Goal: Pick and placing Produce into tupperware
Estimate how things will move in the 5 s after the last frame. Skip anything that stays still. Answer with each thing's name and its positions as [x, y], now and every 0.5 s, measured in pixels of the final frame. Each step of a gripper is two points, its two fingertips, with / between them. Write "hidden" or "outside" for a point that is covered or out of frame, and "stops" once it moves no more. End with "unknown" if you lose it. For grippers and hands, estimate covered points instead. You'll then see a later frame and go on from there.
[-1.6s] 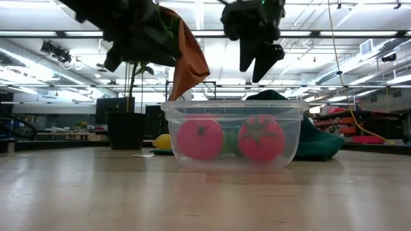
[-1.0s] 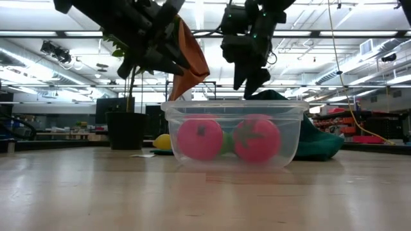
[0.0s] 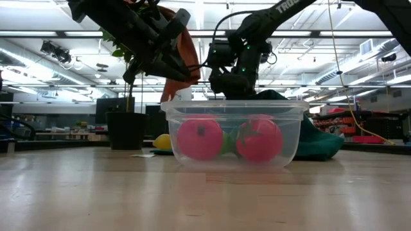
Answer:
robot's right gripper: [230, 124]/[236, 129] [225, 132]/[232, 136] [226, 140]/[233, 141] [225, 140]/[232, 141] [225, 141]/[232, 142] [227, 145]/[234, 146] [228, 145]/[232, 145] [229, 143]/[232, 143] [230, 132]/[232, 133] [233, 137]/[236, 139] [232, 137]/[235, 139]

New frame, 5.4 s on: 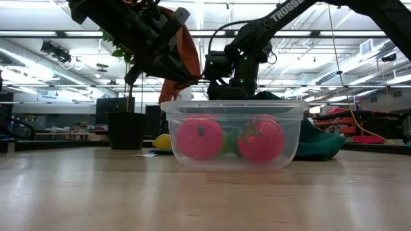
purple eggplant: hidden hidden hidden hidden [252, 95] [258, 74] [248, 63] [245, 79] [250, 110] [250, 132] [248, 140]
orange cloth: [176, 55] [182, 52] [180, 52] [182, 51] [186, 49] [186, 47] [184, 51] stops
robot's right gripper: [233, 139]/[236, 140] [244, 151]/[247, 152] [236, 140]/[238, 141] [241, 124]/[243, 126] [251, 98]/[252, 101] [263, 77]/[263, 82] [249, 62]/[250, 70] [253, 95]/[254, 100] [256, 115]/[258, 120] [255, 114]/[259, 122] [231, 89]/[236, 99]

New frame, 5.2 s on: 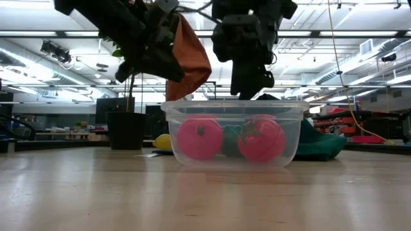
robot's left gripper: [180, 81]/[184, 77] [137, 63]/[140, 61] [129, 66]/[132, 64] [129, 87]/[133, 86] [130, 87]/[134, 86] [152, 84]/[158, 85] [159, 101]/[161, 105] [160, 102]/[160, 109] [165, 117]/[165, 125] [170, 128]/[170, 136] [167, 131]/[168, 138]
robot's right gripper: [234, 95]/[239, 103] [224, 96]/[229, 103] [198, 84]/[203, 91] [201, 88]/[207, 94] [204, 92]/[211, 97] [217, 100]/[222, 104] [222, 102]/[226, 106] [216, 94]/[214, 99] [214, 92]/[211, 96] stops

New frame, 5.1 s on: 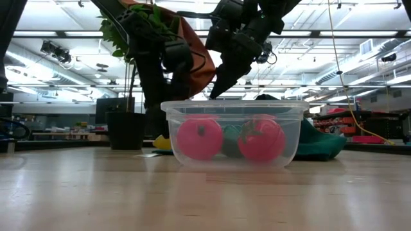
yellow lemon: [165, 142] [165, 142] [165, 142] [164, 142] [160, 142] [155, 142] [151, 142] [148, 142] [152, 142] [155, 142] [162, 142]
robot's left gripper: [167, 131]/[167, 138] [166, 133]/[167, 139] [170, 129]/[173, 136] [170, 132]/[171, 143] [170, 140]/[171, 150] [164, 148]/[166, 153] [163, 151]/[163, 154] [175, 143]/[176, 145] [167, 137]/[173, 141] [159, 139]/[162, 143] [149, 144]/[151, 145]

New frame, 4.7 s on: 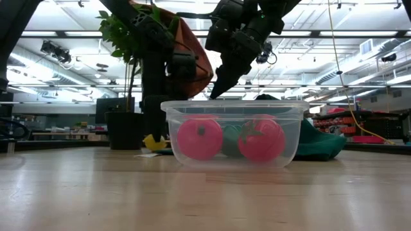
yellow lemon: [155, 142] [166, 142] stops
potted plant: [134, 78] [143, 74] [147, 76] [151, 77] [153, 78] [159, 81] [181, 121] stops
orange cloth: [184, 52] [193, 50] [198, 55] [203, 59] [204, 59] [217, 64] [279, 112] hidden hidden hidden hidden
robot's left gripper: [155, 140]/[158, 143] [153, 145]/[154, 146] [155, 145]/[157, 146] [157, 141]/[160, 143] [159, 138]/[163, 140] [159, 138]/[164, 140] [165, 132]/[171, 134] [171, 120]/[178, 118] [162, 129]/[173, 128] [159, 140]/[172, 139] [158, 146]/[170, 146]

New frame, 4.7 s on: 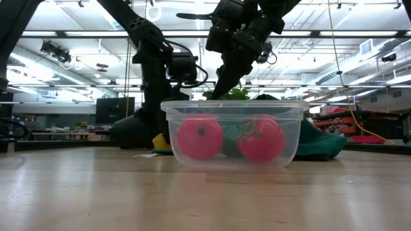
yellow lemon: [164, 142] [165, 142] [165, 142] [166, 135] [169, 118] [181, 72] [193, 39] [199, 37] [208, 55] [211, 66] [218, 75]
robot's left gripper: [157, 145]/[169, 145] [161, 146]/[171, 146] [162, 145]/[171, 145] [162, 145]/[170, 145] [165, 125]/[173, 123] [175, 79]/[184, 70] [190, 50]/[200, 36] [199, 43]/[210, 25] [209, 66]/[218, 49] [209, 71]/[217, 56] [219, 79]/[226, 66]
robot's right gripper: [216, 92]/[213, 97] [216, 92]/[213, 97] [216, 92]/[213, 97] [216, 92]/[213, 97] [216, 92]/[213, 97] [216, 92]/[214, 98] [224, 97]/[222, 103] [230, 101]/[230, 106] [236, 103]/[236, 108] [270, 62]/[267, 74] [290, 5]/[285, 29]

